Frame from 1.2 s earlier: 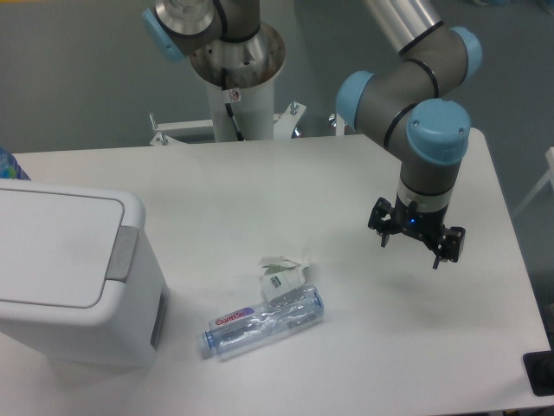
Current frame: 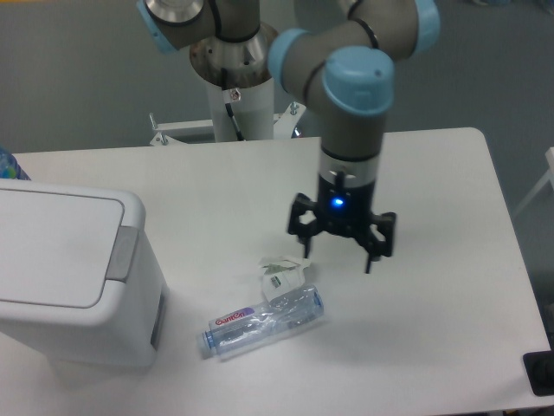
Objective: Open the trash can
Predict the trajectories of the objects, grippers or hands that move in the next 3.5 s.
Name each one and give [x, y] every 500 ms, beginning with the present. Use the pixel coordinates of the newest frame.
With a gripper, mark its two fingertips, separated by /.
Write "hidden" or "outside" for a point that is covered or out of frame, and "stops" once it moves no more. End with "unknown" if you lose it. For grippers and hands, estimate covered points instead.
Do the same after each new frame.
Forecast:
gripper: [363, 267]/[306, 254] [266, 270]/[200, 256] [194, 270]/[125, 255] [191, 272]/[124, 257] [192, 274]/[126, 260] [193, 275]/[127, 261] [192, 276]/[126, 262] [259, 277]/[190, 266]

